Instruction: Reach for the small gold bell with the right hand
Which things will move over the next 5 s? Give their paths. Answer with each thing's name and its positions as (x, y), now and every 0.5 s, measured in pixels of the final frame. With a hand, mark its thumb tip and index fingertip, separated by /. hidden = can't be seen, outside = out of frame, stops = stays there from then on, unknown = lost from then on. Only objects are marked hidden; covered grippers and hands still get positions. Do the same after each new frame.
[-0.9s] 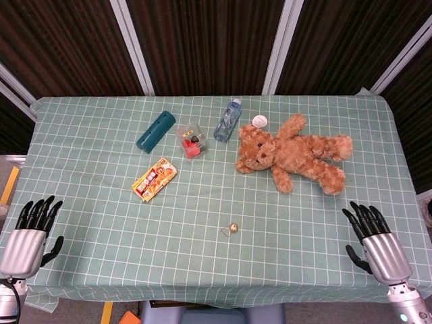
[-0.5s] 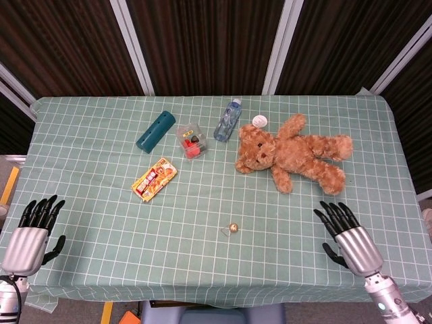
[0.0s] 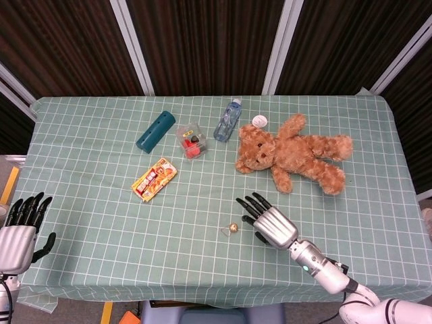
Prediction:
small gold bell: (233, 228) (233, 228) (233, 228) (233, 228) (233, 228) (233, 228) (240, 225) (250, 222) (243, 225) (238, 229) (239, 229)
right robot hand: (257, 234)/(243, 218) (240, 232)/(229, 218) (237, 229)/(228, 216) (235, 227)/(227, 217) (234, 227)/(227, 218) (234, 227)/(227, 217) (241, 224)/(234, 215) (249, 221)/(243, 212) (243, 223)/(237, 215) (240, 226)/(234, 217) (241, 228)/(235, 218)

